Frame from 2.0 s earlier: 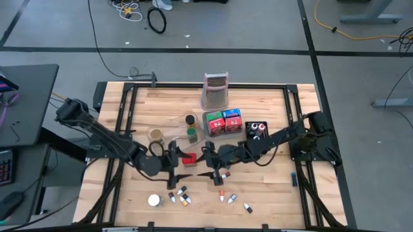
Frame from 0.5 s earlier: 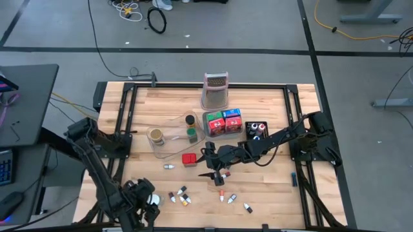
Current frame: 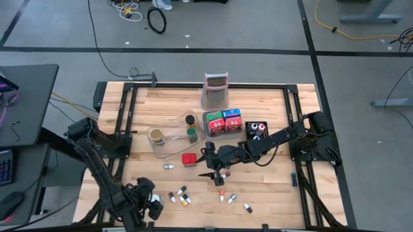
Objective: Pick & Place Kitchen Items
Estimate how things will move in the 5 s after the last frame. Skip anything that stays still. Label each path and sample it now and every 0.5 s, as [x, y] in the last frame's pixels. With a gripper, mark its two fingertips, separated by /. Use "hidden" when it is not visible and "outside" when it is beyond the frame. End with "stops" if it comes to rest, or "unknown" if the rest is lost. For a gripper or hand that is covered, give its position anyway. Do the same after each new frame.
robot's left gripper: [147, 197]/[159, 206] [149, 195]/[161, 204] [151, 196]/[163, 205] [158, 196]/[167, 208] [154, 198]/[164, 210] [161, 195]/[166, 202] [169, 173]/[174, 182] [163, 144]/[168, 153] [165, 145]/[171, 153] [169, 143]/[174, 152] [177, 139]/[183, 150]
robot's right gripper: [199, 176]/[196, 163] [199, 176]/[196, 163] [199, 176]/[196, 163] [199, 176]/[196, 163] [199, 176]/[196, 163] [199, 176]/[196, 163] [199, 176]/[196, 163] [199, 176]/[196, 163] [199, 176]/[196, 163] [198, 176]/[195, 163] [194, 168]/[193, 155]

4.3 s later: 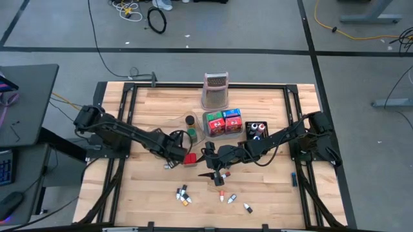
robot's left gripper: [166, 144]/[172, 153] [173, 138]/[179, 148] [181, 139]/[187, 151] [184, 147]/[189, 159] [193, 162]/[195, 173] [195, 154]/[197, 165] [196, 151]/[198, 162] [190, 151]/[193, 162] stops
robot's right gripper: [199, 176]/[196, 163] [195, 172]/[193, 159] [194, 167]/[193, 154] [204, 166]/[203, 154] [228, 162]/[227, 150] [238, 146]/[239, 135] stops

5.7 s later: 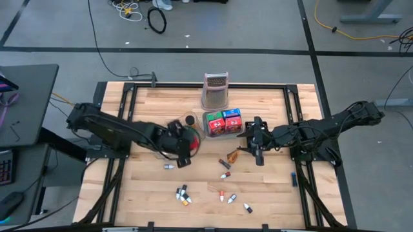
red-lidded spice tin: [191, 142] [174, 131] hidden hidden hidden [174, 130] stops
small amber bottle: [233, 156] [233, 156] [233, 156] [233, 156] [233, 156] [233, 156] [232, 155] [226, 152] [219, 151] [215, 153] [213, 153]
robot's left gripper: [190, 138]/[194, 149] [171, 126]/[176, 136] [173, 125]/[179, 134] [174, 124]/[180, 133] [186, 122]/[191, 133] [198, 133]/[201, 145] [200, 135]/[203, 146] [205, 136]/[209, 147] [214, 142]/[217, 154] [216, 143]/[219, 154] [215, 148]/[217, 156]
robot's right gripper: [237, 148]/[237, 136] [236, 148]/[236, 136] [236, 148]/[236, 136] [236, 147]/[236, 136] [237, 154]/[235, 142] [233, 162]/[231, 151] [230, 155]/[230, 148] [225, 152]/[225, 152] [218, 150]/[218, 150] [216, 153]/[216, 153] [214, 152]/[214, 152]

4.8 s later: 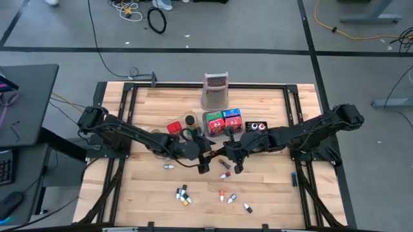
small amber bottle: [214, 153] [210, 152] [197, 149] [185, 145] hidden hidden hidden [174, 140] stops
robot's left gripper: [216, 144]/[218, 155] [215, 150]/[215, 151] [203, 145]/[203, 146] [190, 140]/[190, 140] [183, 138]/[184, 139] [182, 136]/[185, 139] [178, 132]/[183, 137] [186, 139]/[190, 144] stops
robot's right gripper: [215, 153]/[215, 153] [214, 153]/[214, 151] [217, 143]/[217, 136] [217, 144]/[217, 135] [217, 146]/[217, 137] [217, 146]/[217, 137] [222, 156]/[222, 147] [228, 162]/[228, 154] [223, 165]/[224, 157] [224, 163]/[224, 158] [224, 159]/[224, 157]

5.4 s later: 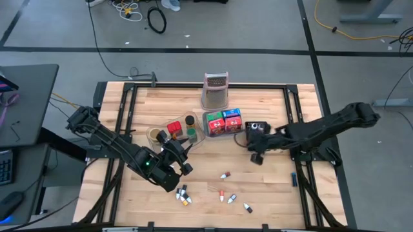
robot's right gripper: [247, 145]/[248, 143] [263, 145]/[264, 143] [258, 146]/[260, 141] [260, 156]/[262, 148] [271, 169]/[275, 162] [282, 173]/[289, 169] [288, 180]/[296, 176] [290, 182]/[299, 179] [287, 181]/[295, 178] [288, 181]/[291, 179] [270, 171]/[272, 170]

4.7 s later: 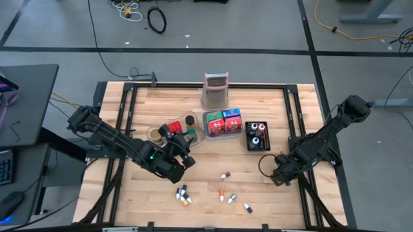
white-lidded jar: [166, 150] [166, 150] [166, 150] [166, 150] [166, 150] [166, 150] [166, 150] [166, 150] [166, 150] [163, 145] [161, 139]
robot's left gripper: [190, 132]/[193, 137] [190, 132]/[194, 137] [192, 138]/[196, 143] [194, 145]/[195, 151] [194, 147]/[195, 153] [195, 148]/[197, 154] [197, 160]/[198, 166] [178, 167]/[180, 173] [169, 168]/[172, 176] [164, 156]/[167, 166] [161, 151]/[164, 160]
robot's right gripper: [284, 179]/[286, 178] [261, 166]/[263, 165] [263, 151]/[264, 150] [262, 141]/[263, 139] [258, 144]/[261, 140] [260, 141]/[264, 134] [252, 137]/[255, 128] [229, 142]/[230, 132] stops

